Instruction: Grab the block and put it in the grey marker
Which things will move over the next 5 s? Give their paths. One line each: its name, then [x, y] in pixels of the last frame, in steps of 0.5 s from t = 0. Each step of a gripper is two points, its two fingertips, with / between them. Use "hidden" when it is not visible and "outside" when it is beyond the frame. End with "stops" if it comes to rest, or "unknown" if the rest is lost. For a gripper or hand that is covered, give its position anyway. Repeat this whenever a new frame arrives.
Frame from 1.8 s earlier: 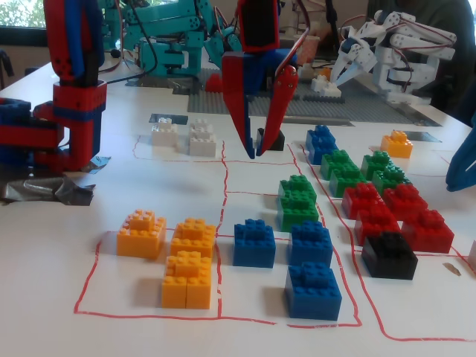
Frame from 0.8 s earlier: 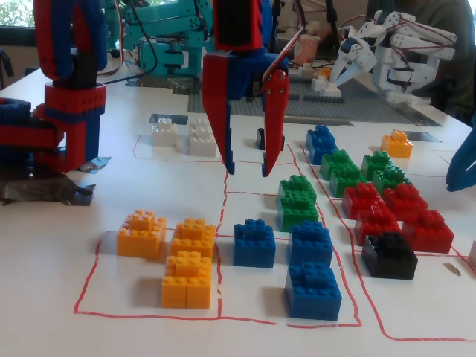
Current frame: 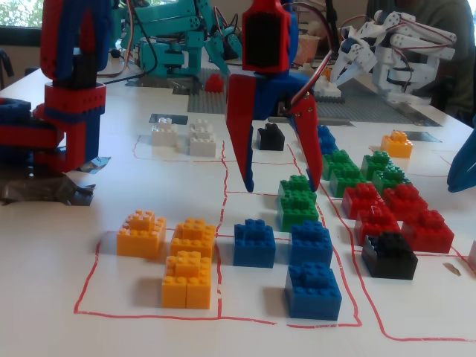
green block: [298, 213] [298, 213] [298, 213] [298, 213] [298, 213] [301, 210] [291, 207] [287, 176] [285, 137] [278, 100] [246, 71]
left gripper: [250, 191]/[314, 190] [264, 199]/[325, 199] [264, 205]/[324, 206] [264, 210]/[323, 213] [265, 215]/[322, 219] [277, 220]/[322, 222] [269, 215]/[310, 217] [266, 184]/[305, 183] [265, 147]/[303, 142] [259, 111]/[294, 103] [228, 80]/[256, 71]
right gripper: [448, 184]/[450, 191] [448, 176]/[452, 182] [422, 162]/[426, 167] [401, 157]/[406, 161] [390, 163]/[395, 166] [397, 162]/[403, 165] [414, 160]/[420, 164] [418, 159]/[424, 164] stops

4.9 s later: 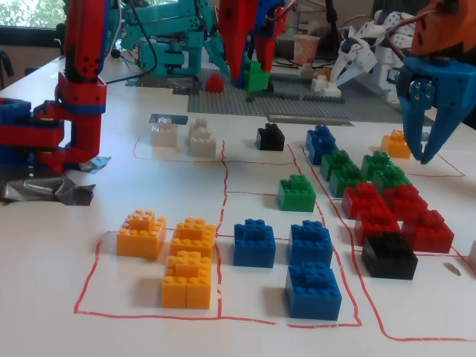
green block: [254, 77] [210, 53] [197, 68] [183, 84] [172, 97] [173, 104] [173, 112] stops
left gripper: [236, 86]/[266, 77] [196, 61]/[218, 50] [184, 76]/[205, 67] [172, 92]/[191, 83] [163, 105]/[181, 98] [165, 111]/[183, 103] [165, 109]/[182, 105] [169, 93]/[179, 92] [192, 72]/[197, 71] [226, 68]/[231, 66] [244, 76]/[249, 73]
right gripper: [418, 159]/[424, 164] [418, 159]/[424, 164] [418, 159]/[424, 164] [418, 159]/[424, 164] [418, 159]/[424, 164] [418, 159]/[424, 164] [418, 159]/[424, 163] [418, 151]/[423, 155] [401, 120]/[406, 123] [365, 115]/[381, 119] [322, 116]/[364, 126]

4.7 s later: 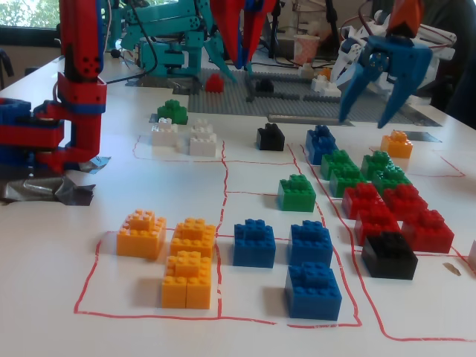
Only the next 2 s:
left gripper: [239, 68]/[244, 66] [248, 80]/[252, 78] [258, 101]/[263, 99] [266, 119]/[272, 116] [264, 122]/[271, 119]
right gripper: [341, 122]/[379, 127] [309, 112]/[354, 125] [308, 130]/[351, 140] [307, 146]/[347, 153] [305, 152]/[341, 157]

